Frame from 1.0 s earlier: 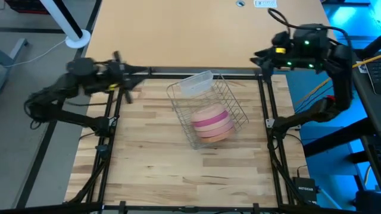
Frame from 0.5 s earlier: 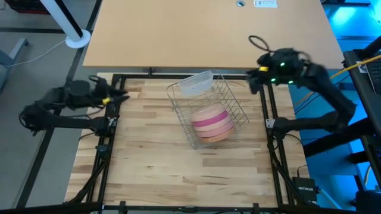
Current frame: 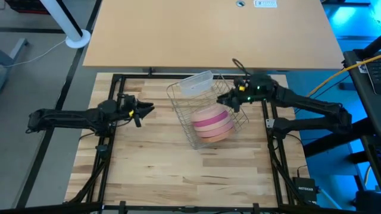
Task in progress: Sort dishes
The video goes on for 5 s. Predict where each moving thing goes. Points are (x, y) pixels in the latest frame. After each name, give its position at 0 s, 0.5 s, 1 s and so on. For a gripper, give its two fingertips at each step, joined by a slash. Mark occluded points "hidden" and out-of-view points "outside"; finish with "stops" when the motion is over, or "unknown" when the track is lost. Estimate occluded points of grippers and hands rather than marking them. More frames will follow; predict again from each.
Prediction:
robot's left gripper: (154, 105)/(155, 107) (154, 111)/(155, 113) (154, 111)/(155, 115) (152, 112)/(153, 115) (147, 109)/(148, 112) stops
robot's right gripper: (217, 100)/(218, 97) (213, 101)/(216, 98) (208, 109)/(211, 106) (218, 109)/(218, 105) (228, 112)/(227, 107) (229, 118)/(228, 113) (238, 127)/(235, 122) (259, 141)/(252, 136) (240, 135)/(237, 130) stops

